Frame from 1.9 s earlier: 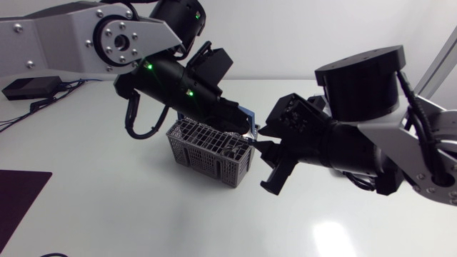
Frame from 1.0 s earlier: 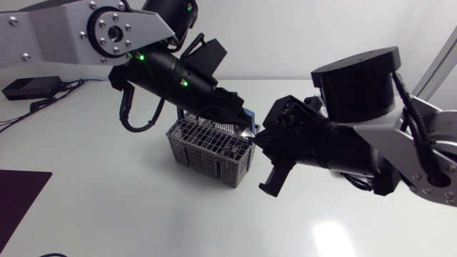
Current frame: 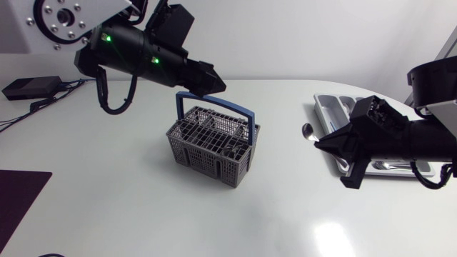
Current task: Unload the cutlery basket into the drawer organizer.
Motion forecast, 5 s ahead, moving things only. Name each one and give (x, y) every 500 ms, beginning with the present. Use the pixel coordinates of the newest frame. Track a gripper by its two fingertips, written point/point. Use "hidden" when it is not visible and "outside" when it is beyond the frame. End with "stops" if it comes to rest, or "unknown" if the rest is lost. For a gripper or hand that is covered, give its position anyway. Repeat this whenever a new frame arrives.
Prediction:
small metal spoon: (325, 147) (360, 154) (386, 159) (394, 162) (394, 165) (394, 166) hidden hidden hidden hidden hidden
robot's left gripper: (213, 89)/(227, 95) (207, 97)/(221, 109) (211, 116)/(222, 131) (213, 127)/(222, 144) (215, 132)/(223, 149) (218, 140)/(226, 159) (219, 147)/(226, 163) (224, 148)/(228, 157) (226, 150)/(228, 154) (226, 150)/(226, 151) (224, 143)/(224, 144)
robot's right gripper: (313, 147)/(313, 147) (350, 159)/(350, 159) (380, 160)/(380, 160) (391, 162)/(391, 162) (391, 165)/(392, 161) (385, 171)/(388, 156) (368, 173)/(374, 155) (337, 178)/(345, 156) (323, 180)/(331, 157) (314, 185)/(321, 161) (304, 186)/(312, 161)

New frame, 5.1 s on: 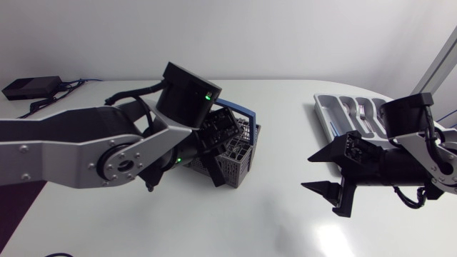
small metal spoon: (224, 151) (221, 143) (222, 131) (234, 141) (243, 147) (246, 146) (248, 146) (249, 147) (271, 146) (310, 145) (362, 155)
robot's left gripper: (223, 140)/(223, 141) (217, 124)/(217, 125) (214, 112)/(215, 112) (220, 127)/(221, 128) (228, 132)/(229, 132) (229, 130)/(230, 130) (232, 131)/(233, 131) (232, 131)/(233, 132) (218, 106)/(232, 116) (202, 103)/(216, 120) (208, 123)/(221, 143)
robot's right gripper: (301, 187)/(308, 162) (293, 188)/(301, 161) (289, 188)/(298, 161) (284, 177)/(296, 150) (264, 172)/(277, 147) (243, 157)/(255, 139) (241, 151)/(247, 142) (243, 148)/(243, 148) (248, 152)/(248, 152) (303, 151)/(303, 151) (354, 161)/(354, 161)

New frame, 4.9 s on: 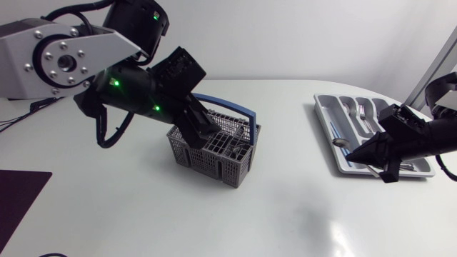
small metal spoon: (355, 156) (391, 155) (393, 160) (395, 165) (395, 166) (395, 166) (395, 166) hidden hidden hidden hidden
robot's left gripper: (206, 119)/(220, 138) (214, 126)/(229, 147) (217, 135)/(233, 155) (223, 139)/(240, 159) (226, 153)/(240, 176) (231, 146)/(246, 170) (225, 137)/(241, 159) (230, 137)/(244, 158) (229, 136)/(239, 152) (231, 144)/(238, 154) (235, 148)/(238, 152)
robot's right gripper: (344, 160)/(344, 160) (378, 160)/(378, 160) (388, 163)/(388, 162) (394, 169)/(395, 163) (391, 172)/(399, 152) (373, 173)/(384, 151) (351, 176)/(363, 154) (336, 179)/(348, 156) (326, 179)/(338, 155) (323, 180)/(335, 155) (321, 181)/(333, 156)

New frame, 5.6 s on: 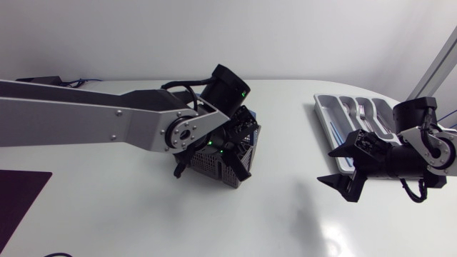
small metal spoon: hidden (233, 138) (227, 116) (236, 115) (244, 126) (252, 138) (258, 148) (258, 146) (257, 150) (279, 149) (325, 154)
robot's left gripper: (238, 151)/(238, 152) (235, 134)/(236, 135) (224, 105)/(225, 106) (228, 101)/(229, 102) (239, 135)/(240, 136) (247, 137)/(247, 138) (249, 132)/(250, 133) (247, 132)/(248, 132) (245, 130)/(256, 135) (225, 98)/(248, 104) (190, 91)/(213, 100)
robot's right gripper: (316, 182)/(329, 156) (312, 180)/(325, 154) (306, 177)/(320, 150) (299, 170)/(316, 143) (281, 165)/(299, 138) (257, 160)/(273, 136) (248, 146)/(257, 134) (249, 144)/(250, 142) (248, 149)/(249, 148) (266, 152)/(266, 152) (319, 157)/(319, 157)

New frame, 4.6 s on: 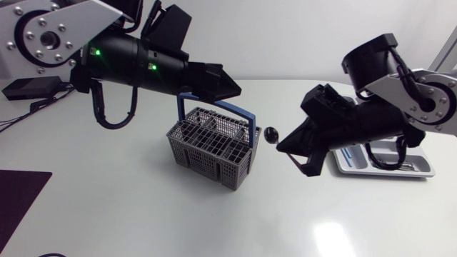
small metal spoon: (284, 149) (336, 156) (375, 153) (395, 156) (400, 162) (395, 165) stops
robot's left gripper: (219, 94)/(242, 100) (186, 92)/(208, 102) (175, 97)/(196, 108) (164, 104)/(184, 115) (154, 110)/(174, 121) (142, 107)/(162, 117) (138, 110)/(157, 120) (145, 123)/(163, 132) (152, 131)/(167, 140) (162, 133)/(172, 139) (167, 142)/(176, 150)
robot's right gripper: (277, 150)/(277, 150) (327, 157)/(327, 157) (363, 152)/(363, 152) (390, 156)/(390, 156) (394, 163)/(395, 161) (394, 169)/(401, 150) (374, 148)/(389, 123) (310, 165)/(322, 141) (278, 167)/(281, 161) (258, 162)/(258, 161) (259, 150)/(259, 150)

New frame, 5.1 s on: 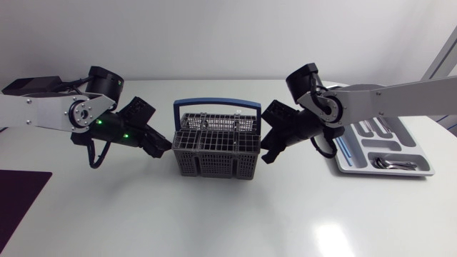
robot's left gripper: (166, 143)/(175, 152) (169, 143)/(178, 152) (164, 142)/(174, 151) (165, 142)/(175, 150) (160, 139)/(171, 149) (138, 120)/(158, 135) (107, 106)/(133, 120) (73, 96)/(108, 109) (51, 102)/(91, 109) (47, 124)/(88, 129) (55, 151)/(95, 154)
robot's right gripper: (258, 148)/(259, 148) (261, 144)/(261, 143) (258, 147)/(259, 147) (260, 146)/(261, 145) (265, 157)/(274, 146) (283, 151)/(303, 131) (311, 145)/(337, 125) (348, 135)/(388, 116) (363, 147)/(409, 134) (361, 156)/(405, 152) (359, 159)/(400, 159)

